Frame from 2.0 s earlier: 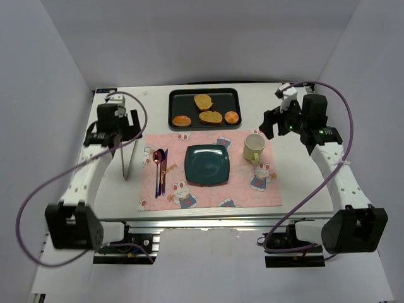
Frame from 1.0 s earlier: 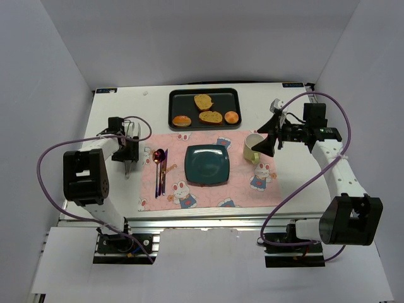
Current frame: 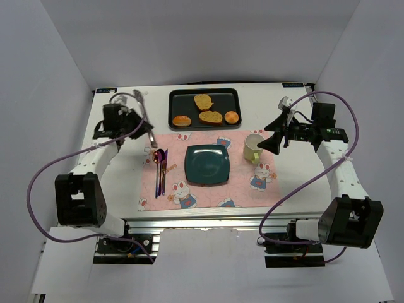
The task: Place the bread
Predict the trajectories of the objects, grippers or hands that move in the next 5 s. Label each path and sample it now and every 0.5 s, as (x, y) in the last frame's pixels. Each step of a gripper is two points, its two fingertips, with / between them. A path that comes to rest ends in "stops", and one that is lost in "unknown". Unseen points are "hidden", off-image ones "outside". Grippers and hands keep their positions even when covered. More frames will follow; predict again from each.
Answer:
metal tongs: (145, 118) (184, 110) (188, 110) (188, 112) (189, 113) (189, 112) (186, 112) (184, 133) (186, 161) (187, 164) (186, 144)
bread slice: (203, 102) (203, 102) (203, 102) (203, 102) (204, 102) (204, 101) (204, 97) (209, 116) (216, 149) (217, 160) (217, 160)
robot's left gripper: (150, 129)/(153, 127) (186, 116)/(189, 112) (184, 110)/(188, 107) (185, 122)/(190, 118) (187, 120)/(191, 116) (190, 118)/(191, 117) (185, 111)/(187, 110) (182, 154)/(183, 153) (184, 170)/(186, 170) (180, 177)/(185, 175) (181, 151)/(185, 149)

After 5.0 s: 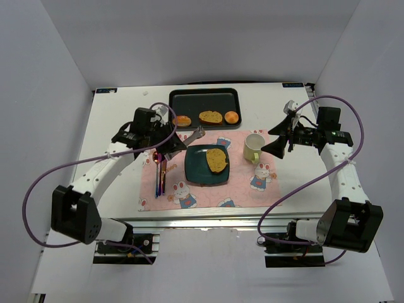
metal tongs: (186, 142) (189, 121) (189, 120) (190, 123) (190, 123) (191, 123) (191, 123) (190, 122) (184, 113) (180, 144) (180, 159)
bread slice: (211, 117) (211, 117) (211, 117) (211, 117) (211, 117) (211, 117) (211, 117) (211, 115) (210, 103) (212, 135) (213, 153)
robot's left gripper: (182, 149)/(186, 148) (187, 128)/(192, 124) (187, 125)/(191, 121) (187, 130)/(192, 126) (188, 130)/(193, 126) (189, 129)/(194, 125) (190, 129)/(194, 126) (190, 128)/(192, 127) (182, 118)/(185, 116) (177, 153)/(180, 152) (176, 167)/(179, 165)

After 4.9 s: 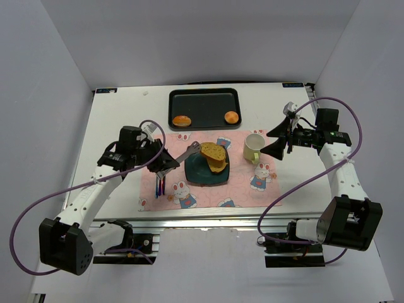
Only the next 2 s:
metal tongs: (180, 159) (178, 160) (165, 154) (135, 147) (126, 152)
robot's left gripper: (176, 166)/(179, 165) (173, 170)/(178, 167) (163, 155)/(166, 154) (129, 161)/(132, 161) (124, 159)/(128, 159)

